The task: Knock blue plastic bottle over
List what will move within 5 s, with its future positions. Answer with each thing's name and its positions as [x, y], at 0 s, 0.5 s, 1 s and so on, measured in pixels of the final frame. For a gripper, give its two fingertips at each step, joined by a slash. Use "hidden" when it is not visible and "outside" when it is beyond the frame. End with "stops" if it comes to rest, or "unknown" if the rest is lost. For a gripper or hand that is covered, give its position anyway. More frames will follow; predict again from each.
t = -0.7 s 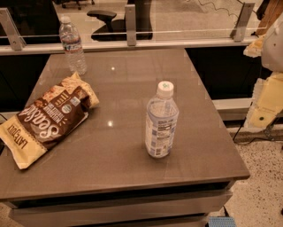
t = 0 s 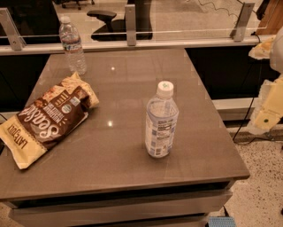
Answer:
blue plastic bottle with white cap: [161, 122] [161, 122] [161, 122] [161, 122] [161, 122] [157, 119] [150, 109] [144, 101] [139, 99] stops
robot gripper with yellow fingers: [250, 54]/[250, 131] [235, 69]/[230, 143] [221, 84]/[209, 154] [199, 84]/[183, 147] [183, 83]/[163, 138] [171, 76]/[148, 124] [162, 65]/[139, 110] [157, 56]/[135, 100] [166, 57]/[146, 102] [183, 61]/[166, 106] [208, 64]/[196, 111]

